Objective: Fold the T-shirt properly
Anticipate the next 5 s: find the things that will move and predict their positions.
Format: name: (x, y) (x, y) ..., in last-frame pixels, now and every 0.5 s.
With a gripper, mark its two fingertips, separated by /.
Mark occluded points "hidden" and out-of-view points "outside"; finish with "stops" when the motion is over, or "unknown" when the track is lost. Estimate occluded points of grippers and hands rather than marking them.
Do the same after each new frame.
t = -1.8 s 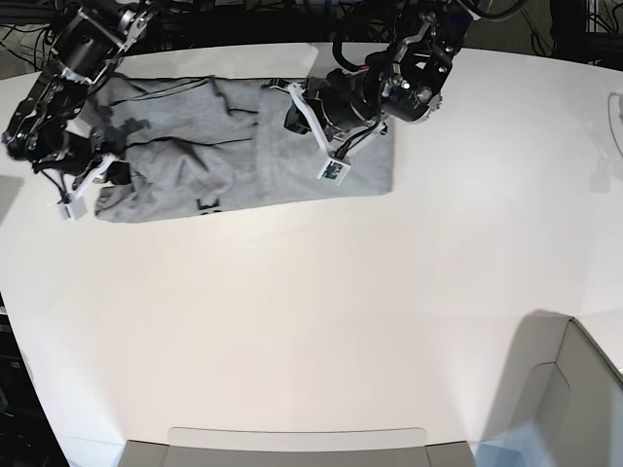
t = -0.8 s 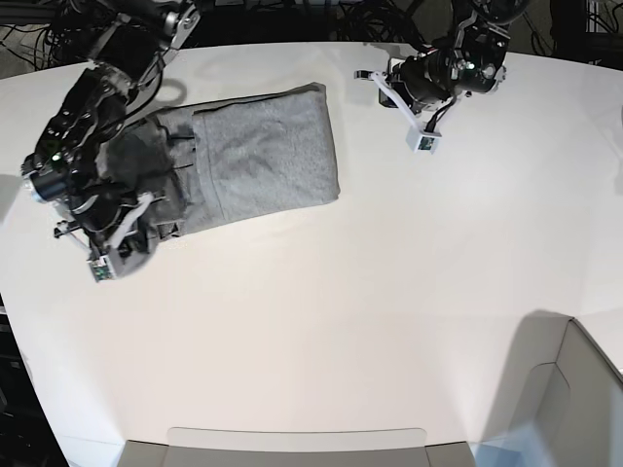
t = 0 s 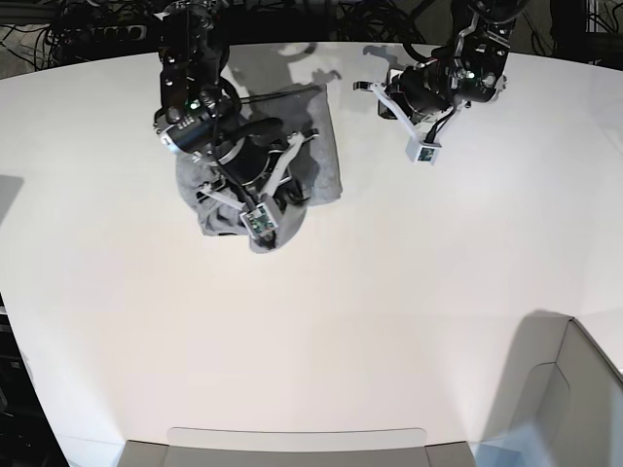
grey printed T-shirt: (261, 163) (263, 161) (263, 161) (264, 161) (265, 157) (267, 154) (267, 154) (270, 149) (271, 147) stops
robot's left gripper: (375, 103)/(372, 102) (375, 103)/(373, 102) (375, 103)/(372, 102) (374, 109)/(372, 108) (375, 110)/(372, 109) (377, 113)/(375, 112) (377, 115)/(375, 114) (377, 121)/(375, 120) (378, 122)/(375, 121) (378, 122)/(375, 121) (393, 130)/(390, 130)
robot's right gripper: (289, 200)/(285, 201) (325, 171)/(302, 181) (261, 234)/(253, 236) (236, 206)/(236, 206) (310, 105)/(310, 106) (266, 197)/(265, 197) (323, 99)/(323, 100) (290, 182)/(289, 182) (310, 199)/(310, 200) (356, 218)/(356, 218) (317, 231)/(317, 231)

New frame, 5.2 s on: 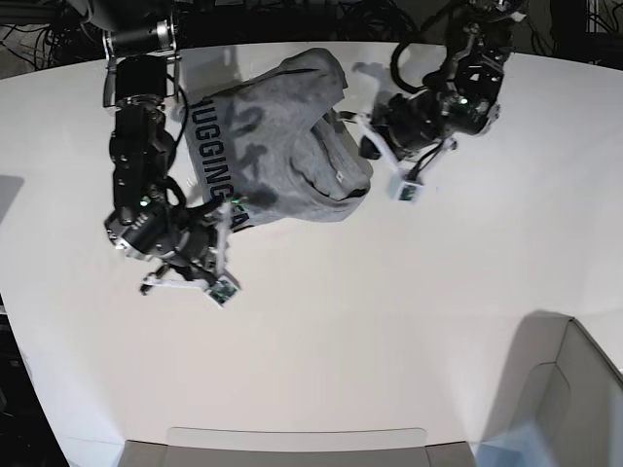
grey printed T-shirt: (274, 147) (274, 150) (297, 199) (329, 238) (330, 241) (408, 241) (509, 236) (507, 226) stops
robot's left gripper: (364, 140)/(364, 140) (267, 91)/(267, 90) (341, 167)/(341, 167) (340, 223)/(339, 223) (314, 225)/(313, 225) (398, 193)/(397, 192) (512, 182)/(511, 182) (525, 248)/(525, 248) (544, 149)/(544, 149) (518, 61)/(518, 61) outside
robot's right gripper: (230, 262)/(230, 262) (160, 166)/(159, 167) (259, 131)/(258, 131) (213, 155)/(213, 155) (163, 158)/(162, 158) (167, 160)/(167, 160) (169, 162)/(169, 162) (190, 200)/(190, 200) (208, 121)/(208, 121) (213, 52)/(213, 52) outside

